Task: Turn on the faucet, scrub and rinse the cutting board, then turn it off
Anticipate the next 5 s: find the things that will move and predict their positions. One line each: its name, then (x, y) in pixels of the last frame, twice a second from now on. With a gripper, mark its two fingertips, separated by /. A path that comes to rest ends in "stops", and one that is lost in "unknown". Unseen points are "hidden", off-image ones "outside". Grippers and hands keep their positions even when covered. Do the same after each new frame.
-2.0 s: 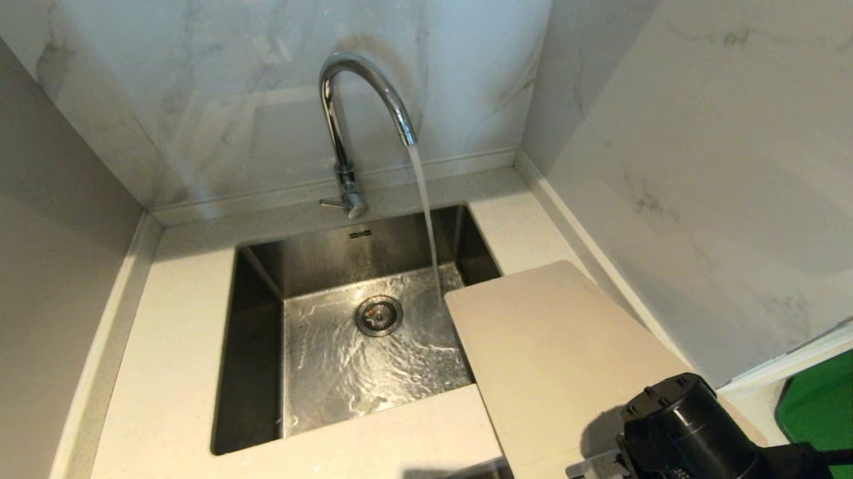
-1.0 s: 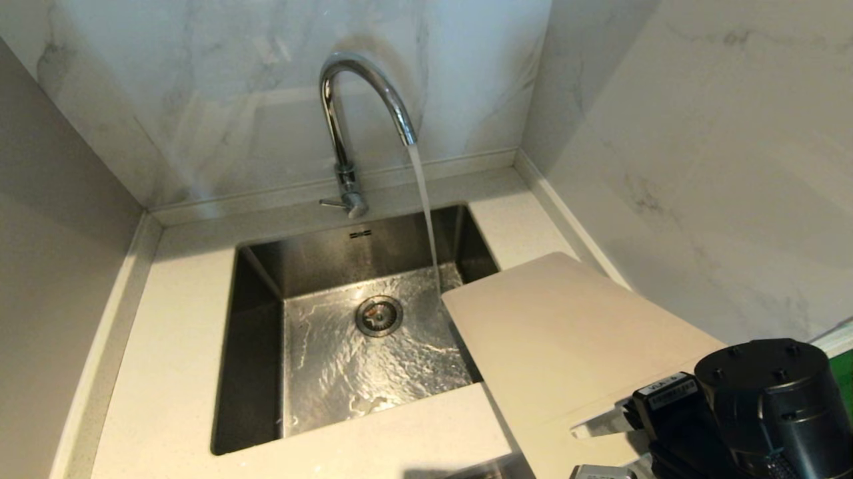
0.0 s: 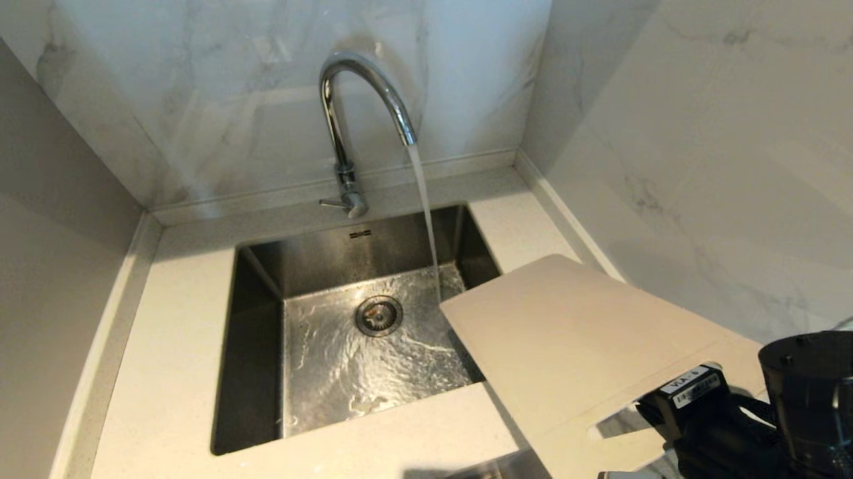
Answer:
beige cutting board: (597, 369) (571, 351) (540, 341) (495, 327) (468, 325) (437, 329) (420, 334) (453, 341) (467, 337) (471, 326) (475, 318)
robot's right gripper: (642, 404)/(638, 395) (629, 375)/(625, 367) (601, 378)/(596, 370) (566, 338)/(562, 331) (538, 329)/(533, 323) (520, 323)/(515, 318) (503, 326)/(498, 320) (528, 316)/(522, 312) (543, 306)/(535, 303) (536, 293)/(529, 290) (542, 280)/(535, 278)

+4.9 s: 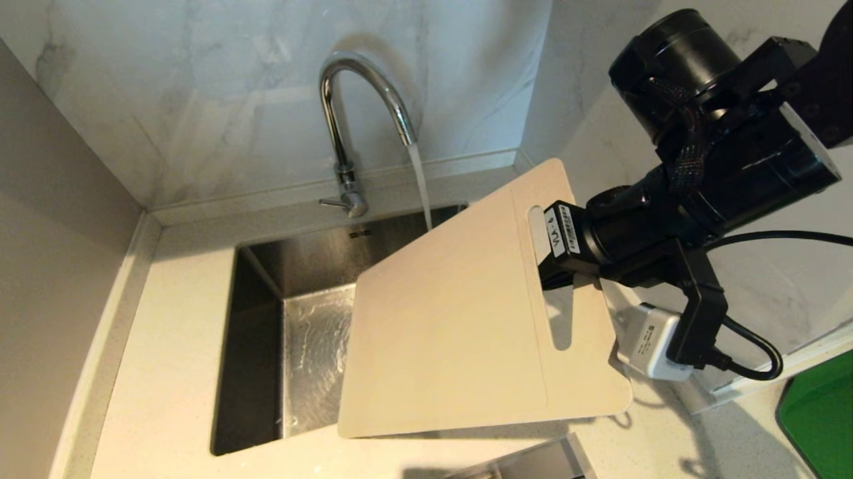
beige cutting board: (477, 322) (469, 307) (462, 292) (456, 287) (452, 288) (448, 286) (446, 279) (443, 275) (436, 265) (427, 260) (419, 265)
robot's right gripper: (542, 286)/(535, 284) (531, 263)/(524, 261) (531, 262)/(524, 260) (522, 265)/(516, 263) (518, 264)/(511, 262) (506, 260)/(500, 258) (506, 260)/(501, 258) (504, 259)/(499, 257) (496, 252)/(491, 250) (485, 247)/(480, 245) (478, 253)/(474, 250)

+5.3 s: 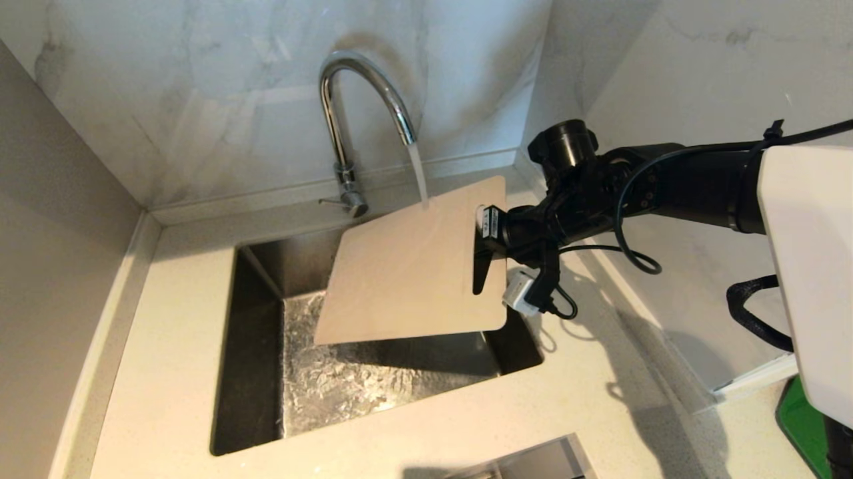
beige cutting board: (417, 269) (406, 264) (393, 266) (392, 269) (387, 272) (382, 279) (385, 293) (396, 300) (400, 297) (405, 298) (409, 309)
robot's right gripper: (474, 256)/(470, 254) (465, 253)/(461, 250) (453, 251)/(449, 249) (451, 255)/(447, 253) (449, 257)/(445, 255) (440, 263)/(436, 261) (444, 271)/(440, 269) (467, 278)/(462, 275) (477, 268)/(472, 265) (483, 276)/(478, 273) (486, 287)/(481, 284)

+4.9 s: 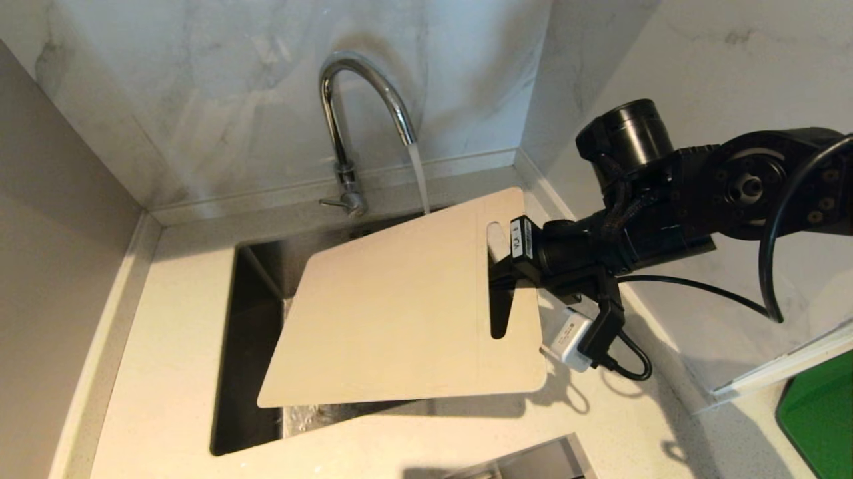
beige cutting board: (409, 309) (409, 311) (407, 297) (405, 298) (404, 298) (372, 298) (352, 314) (338, 325) (333, 330) stops
yellow and green sponge: hidden hidden hidden hidden hidden (4, 212) (63, 226) (174, 234) (281, 246) (315, 251) (348, 255)
robot's left gripper: outside outside outside outside outside outside (69, 232)/(71, 232) (182, 243)/(184, 242) (283, 252)/(285, 252) (325, 238)/(326, 237) (368, 241)/(370, 240)
robot's right gripper: (486, 285)/(481, 282) (486, 289)/(482, 286) (482, 280)/(478, 277) (480, 280)/(476, 276) (479, 280)/(474, 277) (449, 280)/(444, 277) (431, 291)/(426, 287) (420, 297)/(415, 293) (416, 300)/(411, 297) stops

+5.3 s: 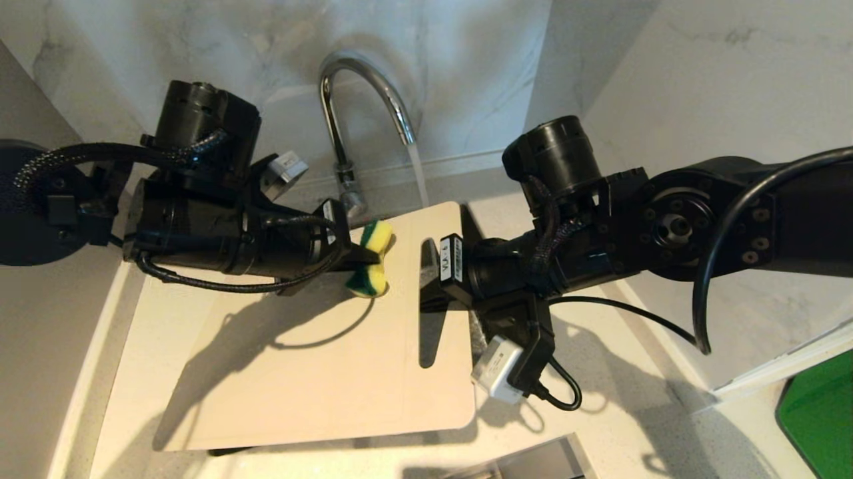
beige cutting board: (335, 334) (349, 337) (362, 340) (355, 339) (343, 332) (339, 331) (337, 330) (334, 330) (341, 329) (354, 329) (352, 327)
yellow and green sponge: (371, 258) (341, 282) (308, 308) (257, 326) (225, 308) (259, 297) (302, 288) (344, 282) (343, 312) (316, 339) (259, 358)
robot's left gripper: (371, 265)/(373, 264) (344, 293)/(346, 292) (305, 317)/(306, 317) (255, 333)/(256, 333) (222, 316)/(223, 316) (198, 229)/(199, 228) (283, 220)/(284, 219) (349, 293)/(351, 292) (351, 328)/(352, 327) (315, 346)/(316, 345) (263, 374)/(265, 373)

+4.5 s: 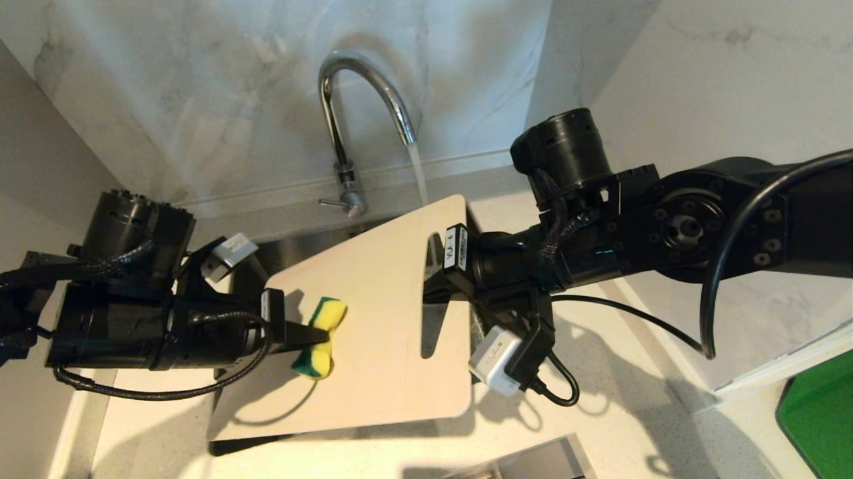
beige cutting board: (355, 329) (352, 327) (350, 325) (339, 324) (336, 325) (334, 323) (333, 321) (348, 323) (352, 323) (350, 318) (346, 310)
yellow and green sponge: (320, 338) (263, 357) (206, 375) (176, 335) (178, 270) (265, 296) (328, 353) (322, 380) (278, 406) (231, 422) (205, 424)
robot's left gripper: (318, 344)/(320, 343) (268, 373)/(269, 372) (206, 380)/(207, 380) (179, 349)/(181, 348) (168, 266)/(169, 265) (271, 309)/(271, 307) (336, 365)/(338, 364) (325, 389)/(327, 388) (285, 414)/(286, 413) (232, 421)/(234, 420) (193, 433)/(194, 432)

